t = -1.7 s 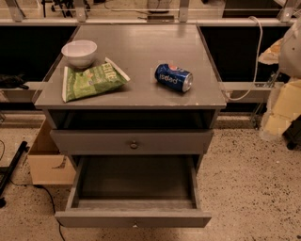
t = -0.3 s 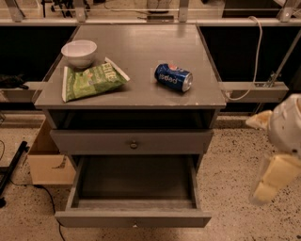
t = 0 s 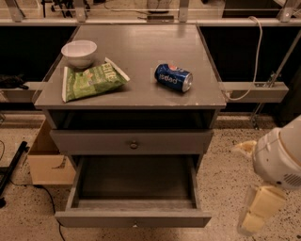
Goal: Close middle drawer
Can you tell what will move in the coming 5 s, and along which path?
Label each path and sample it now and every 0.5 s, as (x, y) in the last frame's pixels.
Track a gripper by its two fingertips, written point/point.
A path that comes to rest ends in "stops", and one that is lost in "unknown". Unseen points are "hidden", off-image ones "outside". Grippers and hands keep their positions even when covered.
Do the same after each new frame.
robot gripper: (232, 149)/(245, 233) (208, 172)/(222, 239) (197, 182)/(212, 239) (191, 187)/(205, 239) (179, 192)/(188, 239) (178, 185)/(177, 239) (184, 186)/(179, 239) (194, 194)/(190, 239) (195, 199)/(192, 239) (193, 200)/(191, 239) (190, 201)/(187, 239)

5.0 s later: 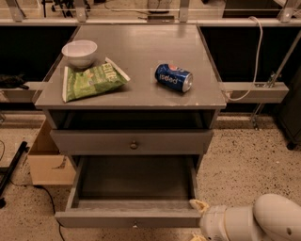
robot gripper: (190, 201)/(187, 239) (185, 201)/(176, 239) (181, 205)/(169, 239) (176, 213)/(165, 236) (173, 219)/(167, 231) (173, 223)/(172, 226) (175, 225)/(174, 229) (176, 229)/(175, 232) (176, 234)/(175, 238) (169, 229)/(168, 232) (166, 225)/(166, 228)

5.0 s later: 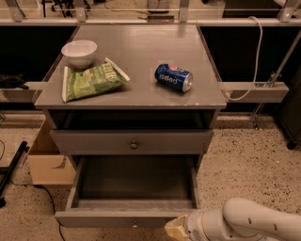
robot gripper: (166, 225)/(166, 228) (172, 228)/(171, 231) (175, 231)/(174, 234) (176, 232)/(175, 235) (174, 230)/(173, 233) (172, 226)/(170, 229) (172, 223)/(170, 226) (173, 221)/(171, 225) (174, 221)/(172, 224) (173, 222)/(171, 225) (173, 224)/(171, 227)

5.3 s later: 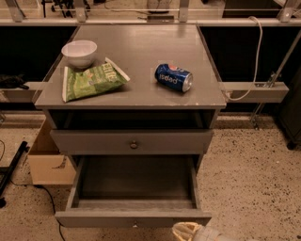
robot gripper: (174, 225)/(173, 229) (172, 226)/(170, 229) (166, 228)/(164, 232) (167, 225)/(165, 228) (171, 223)/(168, 226) (164, 225)/(162, 228) (158, 227)/(156, 230) (152, 226)/(150, 229) (148, 226)/(146, 229) (145, 225)/(143, 228) (141, 219)/(139, 222)

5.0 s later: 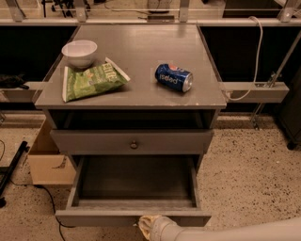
grey wooden drawer: (135, 189) (135, 189) (135, 187) (135, 184) (135, 178) (135, 177) (135, 174) (136, 167) (137, 163) (137, 159) (137, 157)
robot gripper: (141, 219)/(139, 222) (144, 219)/(142, 223) (146, 217)/(144, 220) (149, 213)/(147, 216) (154, 206)/(152, 209) (153, 204)/(151, 208) (153, 200)/(151, 203) (150, 189)/(148, 193) (146, 181)/(145, 184) (144, 175)/(142, 178) (143, 171)/(142, 175)

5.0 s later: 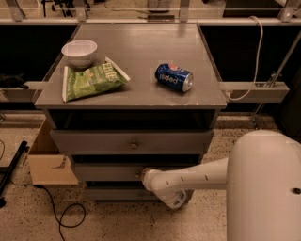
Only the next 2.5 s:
robot gripper: (143, 171)/(142, 175) (143, 171)/(142, 175) (150, 176)/(149, 179) (157, 181)/(156, 184) (157, 181)/(155, 184) (160, 172)/(152, 194)

